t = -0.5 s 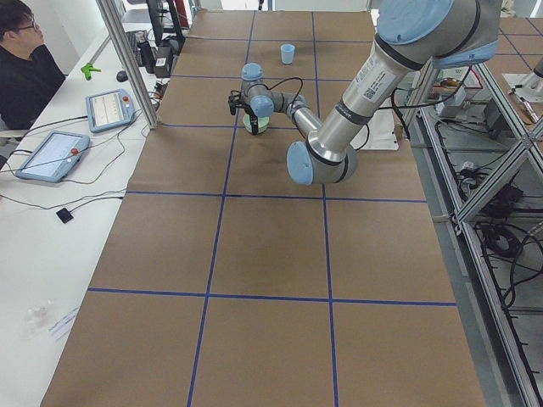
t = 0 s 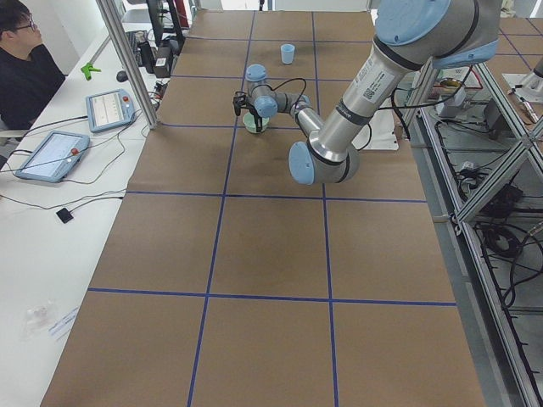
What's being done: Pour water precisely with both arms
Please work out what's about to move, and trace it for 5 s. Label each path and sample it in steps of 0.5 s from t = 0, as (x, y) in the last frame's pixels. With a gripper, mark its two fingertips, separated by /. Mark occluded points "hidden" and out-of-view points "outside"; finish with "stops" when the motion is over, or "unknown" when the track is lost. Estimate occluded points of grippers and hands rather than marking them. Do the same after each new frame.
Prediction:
pale green bowl: (255, 123) (252, 133) (249, 142) (245, 152) (250, 182) (254, 213) (258, 228) stops
robot's left gripper: (259, 133)/(259, 128) (254, 125)/(254, 124) (244, 124)/(244, 124) (246, 166)/(246, 165) (253, 206)/(253, 205) (255, 233)/(255, 232) (258, 243)/(258, 242) (247, 246)/(250, 225) (222, 235)/(229, 213) (195, 251)/(209, 227) (199, 276)/(212, 248)
robot's right gripper: (262, 12)/(262, 4) (262, 12)/(262, 4) (264, 12)/(264, 5) (266, 13)/(266, 6) (266, 14)/(266, 6) (266, 14)/(266, 6) (265, 14)/(265, 6) (265, 14)/(265, 6) (266, 15)/(266, 8) (266, 16)/(267, 8) (270, 16)/(271, 10)

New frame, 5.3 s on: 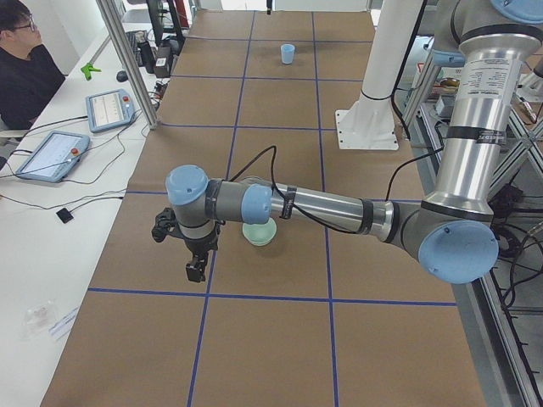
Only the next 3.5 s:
robot's left gripper: (207, 287)/(219, 259) (207, 301)/(220, 272) (207, 294)/(218, 265) (211, 289)/(219, 261) stops

